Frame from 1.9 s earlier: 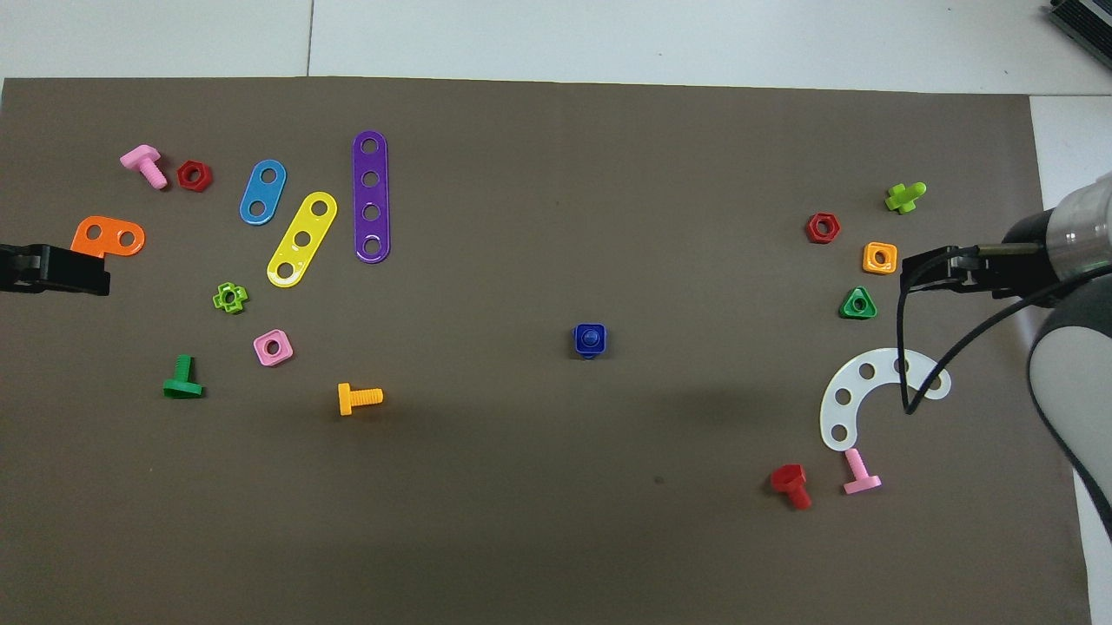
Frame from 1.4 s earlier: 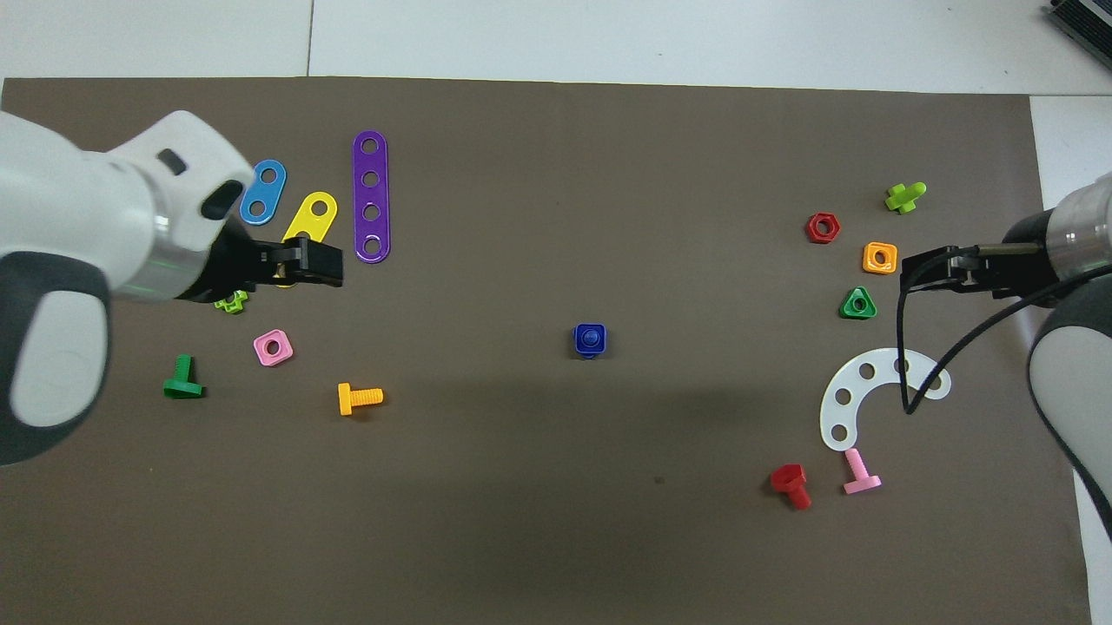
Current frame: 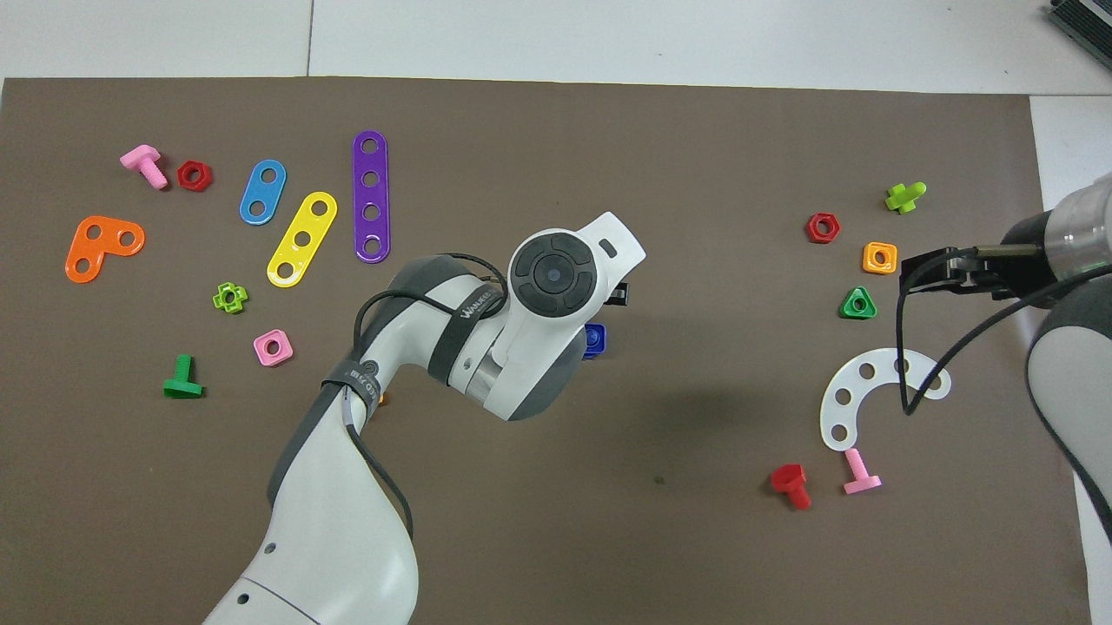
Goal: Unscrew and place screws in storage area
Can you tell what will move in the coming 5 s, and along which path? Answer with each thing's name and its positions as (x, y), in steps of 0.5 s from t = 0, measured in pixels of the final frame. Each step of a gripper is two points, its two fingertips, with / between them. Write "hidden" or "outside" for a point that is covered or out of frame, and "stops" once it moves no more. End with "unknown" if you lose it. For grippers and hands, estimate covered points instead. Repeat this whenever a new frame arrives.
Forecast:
blue square nut: (591, 340) hidden hidden hidden (509, 274) (397, 254) (322, 286) (333, 304) (342, 318) stops
robot's left gripper: (600, 292)/(543, 286) (609, 320)/(557, 309) (603, 330)/(563, 319) (601, 325)/(572, 318) (569, 290)/(537, 286) (388, 226)/(355, 229) (342, 280)/(312, 281) (355, 295)/(312, 296) (274, 273)/(211, 283) (158, 308)/(83, 320) (64, 321)/outside
robot's right gripper: (995, 288)/(908, 284) (995, 288)/(908, 285) (994, 289)/(907, 286) (994, 290)/(907, 286) (994, 290)/(908, 286) (970, 289)/(884, 289) (845, 298)/(763, 293) (669, 311)/(600, 303) (623, 315)/(564, 309) (606, 320)/(554, 319) (606, 326)/(561, 327)

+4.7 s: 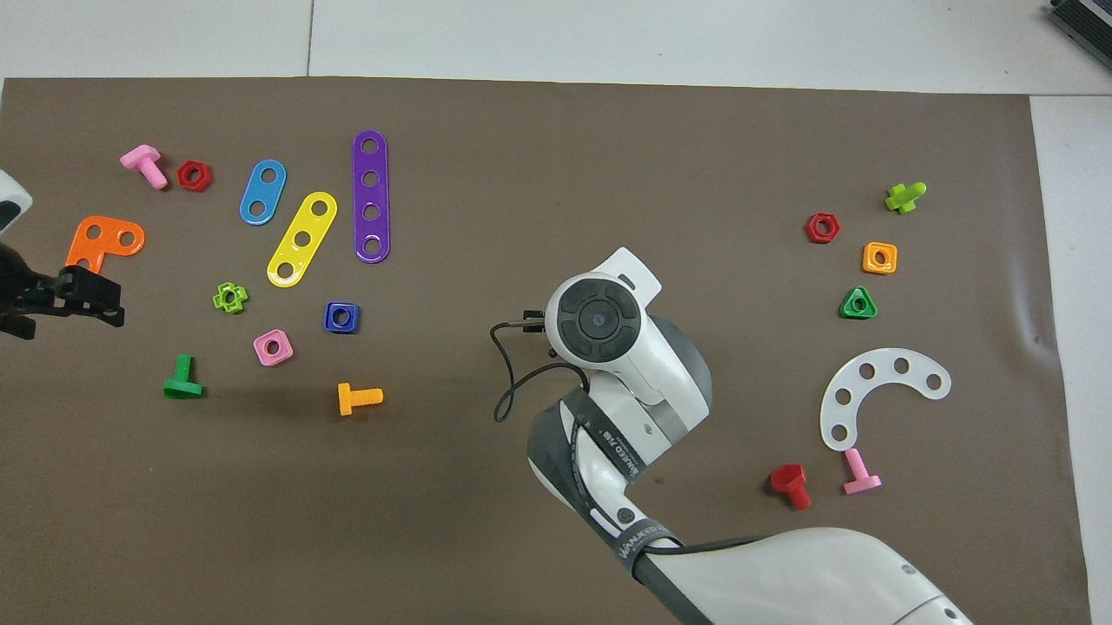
blue screw: hidden hidden hidden (751, 335) (794, 328) stops
robot's left gripper: (118, 315)/(35, 327) (35, 321)/outside (35, 285)/outside (66, 263)/outside (139, 250)/(43, 252) (137, 252)/(41, 255) (139, 272)/(45, 273) (141, 290)/(47, 291) (134, 279)/(40, 281) (123, 273)/(28, 277) (122, 270)/(27, 273)
robot's right gripper: (603, 321)/(555, 320) (602, 327)/(569, 327) (645, 320)/(633, 321) (757, 320)/(744, 321) (811, 312)/(798, 311) (814, 313)/(776, 312) (869, 292)/(801, 289) (949, 257)/(864, 251) (984, 270)/(892, 259) (995, 275)/(900, 267) (993, 284)/(897, 276)

